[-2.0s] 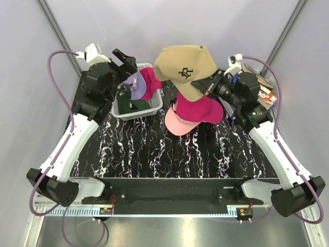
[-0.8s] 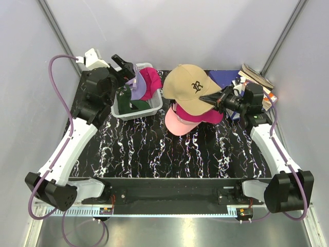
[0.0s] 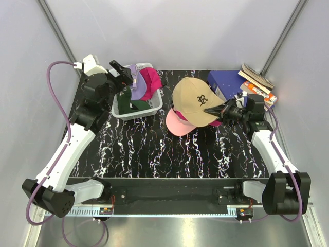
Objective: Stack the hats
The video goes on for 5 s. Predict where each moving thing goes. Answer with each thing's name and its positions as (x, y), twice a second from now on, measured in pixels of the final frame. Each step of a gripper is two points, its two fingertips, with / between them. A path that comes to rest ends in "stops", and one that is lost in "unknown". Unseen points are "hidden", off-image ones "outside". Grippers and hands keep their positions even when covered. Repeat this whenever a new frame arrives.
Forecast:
tan cap with R logo: (198, 101) (198, 105) (198, 108) (200, 106) stops
dark green NY cap: (131, 100) (131, 100) (131, 100) (131, 100) (131, 100) (131, 100) (132, 97) (137, 81) (145, 75) (153, 68) (155, 66)
light pink cap: (187, 114) (188, 113) (189, 111) (192, 107) stops
robot's left gripper: (112, 79)/(129, 69) (111, 79)/(128, 69) (110, 81)/(127, 72) (111, 82)/(128, 73) (107, 88)/(125, 80) (116, 104)/(133, 100) (129, 98)/(129, 98) (133, 68)/(133, 68) (147, 64)/(147, 64) (150, 57)/(150, 57) (151, 57)/(151, 57)
robot's right gripper: (205, 111)/(205, 111) (207, 116)/(207, 116) (206, 121)/(206, 121) (209, 117)/(210, 119) (214, 108)/(220, 119) (224, 116)/(234, 128) (244, 88)/(256, 97) (178, 90)/(189, 87) (150, 104)/(161, 92) (153, 98)/(166, 88) (157, 95)/(168, 87)

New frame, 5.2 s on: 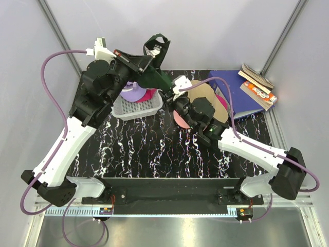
dark green NY cap: (154, 66) (172, 70) (193, 72) (196, 81) (197, 92) (199, 97) (199, 98) stops
robot's left gripper: (151, 56)/(151, 56) (134, 71)/(144, 57) (107, 74)/(120, 61) (106, 82)/(120, 70) (104, 84)/(118, 72) (104, 84)/(119, 72) (106, 85)/(121, 73) (106, 84)/(121, 72) (107, 83)/(122, 72) (109, 82)/(123, 71) (109, 79)/(125, 69)
robot's right gripper: (160, 90)/(163, 87) (170, 97)/(170, 97) (193, 80)/(193, 80) (197, 90)/(197, 90) (202, 100)/(202, 100) (204, 106)/(204, 106) (205, 108)/(205, 108) (206, 110)/(206, 110) (207, 112)/(207, 112) (213, 113)/(220, 124) (230, 108)/(240, 118)

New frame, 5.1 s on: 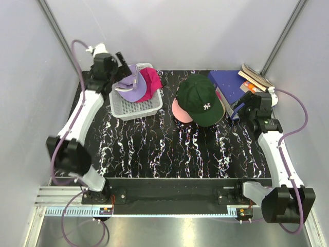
lavender LA cap: (132, 84) (132, 84) (132, 84) (132, 84) (134, 78) (141, 72) (160, 83) (169, 83) (188, 72) (208, 61) (220, 60)
robot's left gripper: (113, 76)/(129, 68) (123, 83)/(139, 81) (124, 86)/(135, 85) (130, 84)/(137, 82) (132, 76)/(133, 75) (140, 56)/(140, 56) (161, 62)/(162, 63) (170, 66)/(170, 66) (165, 73)/(165, 73) (135, 69)/(149, 66) (128, 71)/(144, 67)
robot's right gripper: (233, 104)/(243, 115) (236, 99)/(246, 109) (234, 94)/(244, 104) (234, 92)/(244, 103) (230, 78)/(240, 87) (179, 78)/(188, 79) (178, 98)/(185, 96) (177, 92)/(178, 90) (182, 90)/(182, 90) (221, 70)/(221, 70) (244, 68)/(244, 68)

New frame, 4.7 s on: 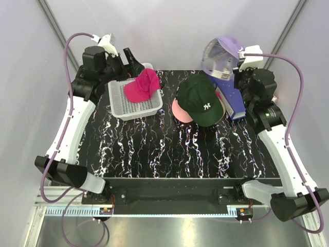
lavender LA cap: (223, 58) (217, 63) (205, 71) (194, 87) (195, 92) (194, 95) stops
robot's left gripper: (127, 70)/(143, 67) (128, 72)/(144, 68) (126, 76)/(143, 72) (124, 81)/(141, 78) (122, 84)/(139, 80) (122, 84)/(139, 80) (127, 90)/(143, 86) (131, 91)/(146, 88) (138, 92)/(153, 90) (142, 94)/(158, 92) (143, 95)/(158, 93)
robot's right gripper: (239, 67)/(239, 67) (232, 71)/(232, 71) (212, 82)/(212, 82) (197, 98)/(197, 98) (194, 104)/(194, 104) (190, 110)/(193, 105) (181, 121)/(192, 106) (181, 94)/(197, 83) (210, 78)/(220, 79) (208, 80)/(212, 81) (209, 80)/(209, 80)

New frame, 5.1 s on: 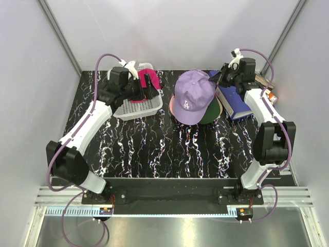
magenta cap with black strap: (143, 85) (143, 85) (143, 85) (143, 85) (143, 85) (143, 85) (145, 84) (147, 83) (139, 79) (140, 69) (153, 65)
robot's left gripper: (143, 95)/(158, 93) (144, 97)/(159, 95) (145, 89)/(161, 86) (142, 86)/(156, 82) (149, 86)/(156, 83) (152, 82)/(152, 82) (150, 76)/(150, 76) (144, 72)/(144, 72) (133, 63)/(133, 63) (141, 48)/(141, 48) (162, 41)/(162, 41)
robot's right gripper: (210, 80)/(210, 80) (212, 82)/(212, 82) (210, 82)/(220, 85) (217, 75)/(228, 78) (216, 78)/(228, 81) (216, 79)/(228, 81) (216, 79)/(228, 81) (215, 77)/(226, 79) (204, 76)/(214, 76) (167, 82)/(176, 77) (168, 96)/(178, 90)

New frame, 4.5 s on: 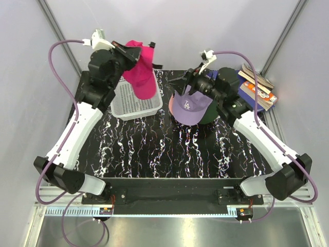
magenta cap with black strap: (140, 69) (152, 65) (165, 61) (172, 60) (188, 53) (184, 64) (189, 75) (192, 82) (194, 88) (195, 90) (196, 92)
robot's left gripper: (139, 48)/(139, 48) (161, 41)/(161, 41) (167, 36)/(167, 36) (167, 36)/(167, 36) (140, 46)/(150, 33) (109, 57)/(121, 44) (100, 64)/(114, 50) (96, 68)/(110, 54) (94, 68)/(109, 55) (96, 69)/(112, 56) (99, 69)/(115, 57)
robot's right gripper: (169, 82)/(178, 77) (168, 95)/(178, 90) (168, 93)/(179, 87) (174, 83)/(174, 83) (188, 74)/(188, 74) (188, 68)/(188, 68) (193, 82)/(193, 82) (197, 93)/(197, 93) (201, 99)/(201, 99) (202, 102)/(202, 102) (204, 105)/(204, 105)

